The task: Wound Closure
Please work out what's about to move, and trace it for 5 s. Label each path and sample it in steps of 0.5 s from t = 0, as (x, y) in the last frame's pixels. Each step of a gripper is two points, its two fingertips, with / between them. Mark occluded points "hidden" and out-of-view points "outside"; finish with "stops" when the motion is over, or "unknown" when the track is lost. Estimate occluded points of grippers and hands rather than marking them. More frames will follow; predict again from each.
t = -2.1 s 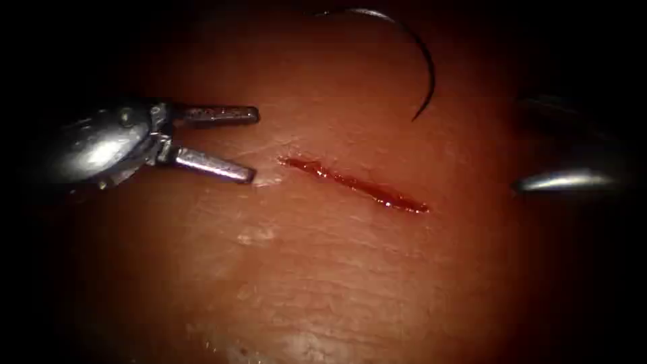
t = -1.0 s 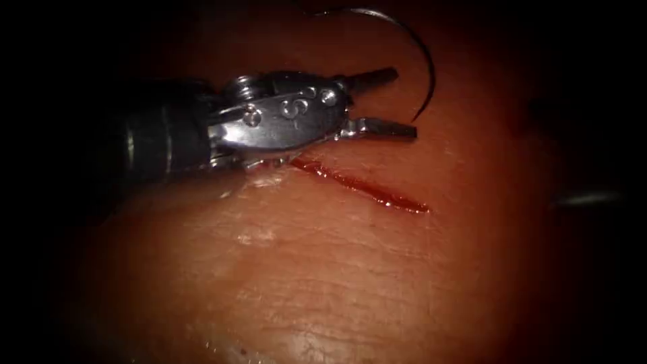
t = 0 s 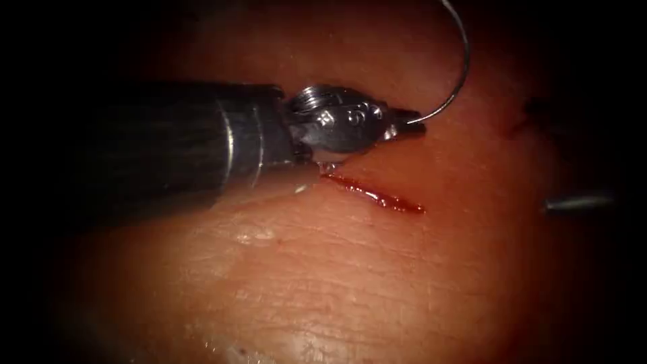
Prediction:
curved suture needle: (443, 57) (352, 77) (352, 104) (352, 132) (361, 136) (373, 134) (374, 145) (360, 174) (354, 186) (356, 147) (346, 123)
left gripper: (419, 116)/(425, 128) (320, 150)/(323, 162) (311, 175)/(314, 189) (302, 200)/(304, 216) (304, 158)/(310, 220) (308, 100)/(320, 218) (325, 89)/(334, 222) (360, 151)/(354, 237) (375, 190)/(366, 236) (380, 198)/(375, 218) (376, 177)/(375, 193)
right gripper: (528, 108)/(544, 206) (527, 94)/(511, 164) (465, 82)/(452, 152) (404, 69)/(394, 140) (391, 74)/(384, 129) (390, 83)/(387, 119) (387, 99)/(388, 125) (378, 123)/(388, 154) (374, 135)/(386, 166) (367, 85)/(380, 146) (393, 25)/(383, 129)

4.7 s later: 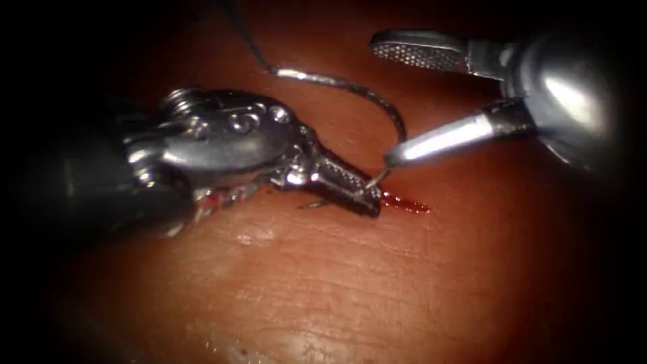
curved suture needle: (354, 133) (341, 117) (331, 178) (314, 199) (307, 186) (321, 165) (346, 150) (353, 154) (360, 159) (358, 168) (341, 171)
left gripper: (380, 195)/(376, 210) (373, 166)/(374, 182) (365, 148)/(376, 174) (354, 147)/(362, 166) (348, 133)/(354, 149) (343, 115)/(349, 130) (338, 108)/(346, 125) (337, 118)/(349, 141) (335, 128)/(353, 157) (334, 137)/(350, 163) (327, 133)/(334, 146)
right gripper: (371, 42)/(387, 159) (408, 14)/(380, 110) (377, 6)/(335, 111) (428, 1)/(366, 102) (395, 57)/(361, 133) (376, 94)/(366, 151) (401, 86)/(392, 141) (404, 87)/(395, 141) (407, 88)/(397, 142) (408, 90)/(398, 143) (403, 102)/(394, 152)

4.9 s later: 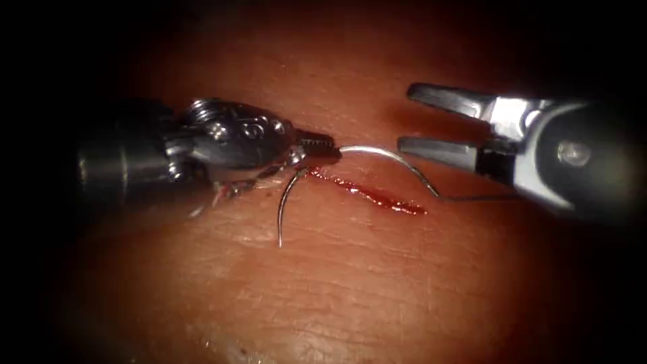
curved suture needle: (346, 180) (321, 134) (304, 103) (319, 129) (335, 138) (334, 152) (338, 162) (349, 167) (364, 167) (366, 165) (354, 167)
left gripper: (334, 142)/(340, 155) (303, 97)/(309, 110) (282, 69)/(288, 81) (300, 102)/(305, 115) (317, 114)/(321, 127) (314, 122)/(318, 135) (319, 130)/(322, 143) (332, 133)/(335, 148) (332, 127)/(349, 159) (320, 146)/(353, 201) (325, 178)/(341, 212)
right gripper: (408, 91)/(398, 145) (380, 144)/(375, 182) (361, 172)/(357, 201) (372, 111)/(357, 154) (374, 95)/(351, 154) (389, 91)/(364, 147) (388, 92)/(367, 140) (386, 94)/(371, 126) (395, 97)/(386, 120) (394, 91)/(386, 115) (379, 91)/(371, 117)

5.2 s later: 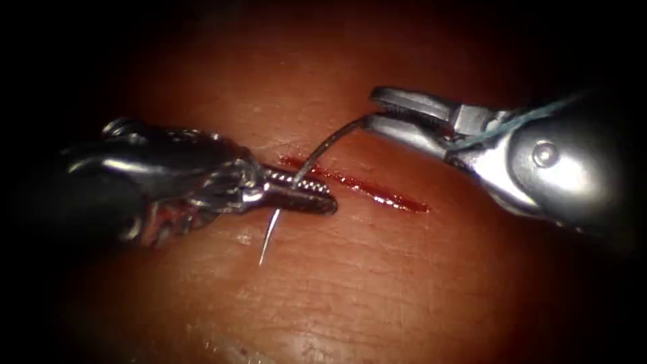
curved suture needle: (348, 170) (329, 177) (319, 182) (328, 186) (333, 184) (366, 134) (358, 112) (346, 105) (342, 104) (327, 132) (318, 165)
left gripper: (329, 188)/(335, 206) (329, 196)/(335, 213) (334, 203)/(339, 219) (344, 207)/(348, 223) (349, 203)/(352, 218) (253, 146)/(274, 231) (279, 182)/(291, 235) (302, 204)/(309, 237) (311, 216)/(316, 243) (310, 222)/(313, 244) (304, 219)/(304, 234)
right gripper: (371, 95)/(363, 121) (360, 67)/(333, 144) (357, 49)/(316, 154) (355, 64)/(323, 151) (340, 100)/(330, 134) (372, 62)/(365, 87) (357, 46)/(353, 70) (341, 45)/(338, 68) (337, 48)/(334, 69) (319, 73)/(320, 93) (311, 111)/(310, 133)

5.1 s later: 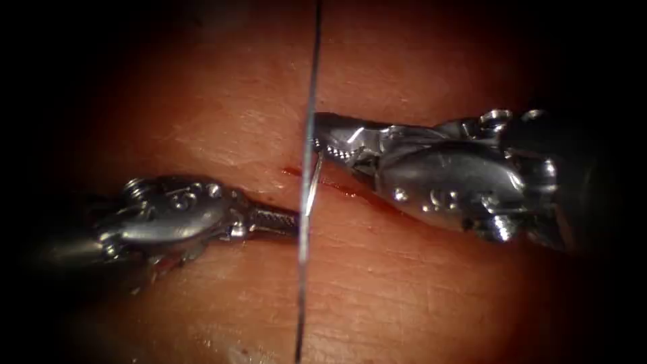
curved suture needle: (316, 172) (322, 169) (333, 143) (335, 122) (331, 125) (326, 148) (324, 172) (327, 182) (339, 164) (336, 164) (323, 190)
left gripper: (302, 218)/(302, 232) (306, 220)/(306, 230) (306, 223)/(307, 232) (306, 223)/(307, 234) (306, 224)/(307, 235) (304, 224)/(304, 236) (299, 224)/(299, 236) (312, 228)/(308, 259) (350, 234)/(337, 289) (366, 213)/(356, 262) (364, 256)/(361, 277)
right gripper: (309, 119)/(308, 142) (317, 116)/(316, 139) (330, 91)/(328, 111) (333, 72)/(328, 90) (329, 66)/(323, 81) (325, 85)/(316, 108) (325, 115)/(309, 154) (359, 105)/(345, 146) (378, 99)/(366, 140) stops

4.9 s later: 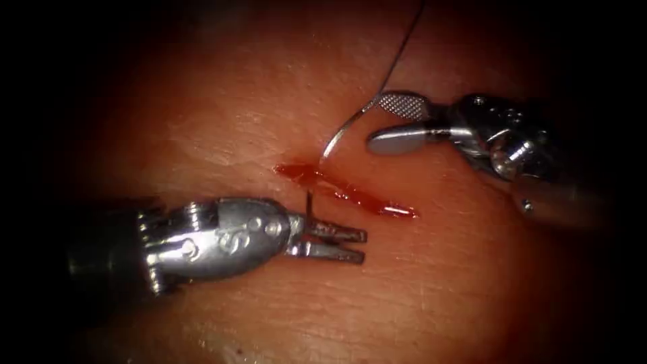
curved suture needle: (330, 172) (297, 261) (295, 186) (288, 36) (319, 154) (328, 162) (301, 163) (295, 158) (293, 156) (316, 165) (327, 166)
left gripper: (366, 237)/(363, 258) (356, 333)/(352, 356) (349, 249)/(347, 274) (356, 87)/(356, 112) (373, 232)/(371, 259) (377, 242)/(375, 269) (341, 238)/(339, 266) (334, 233)/(332, 260) (332, 231)/(330, 258) (357, 244)/(355, 271) (369, 246)/(367, 273)
right gripper: (378, 101)/(367, 143) (386, 101)/(375, 143) (398, 105)/(388, 148) (408, 119)/(400, 160) (389, 135)/(396, 175) (382, 117)/(393, 150) (377, 120)/(387, 151) (381, 126)/(392, 159) (383, 128)/(394, 162) (383, 128)/(394, 162) (371, 130)/(382, 167)

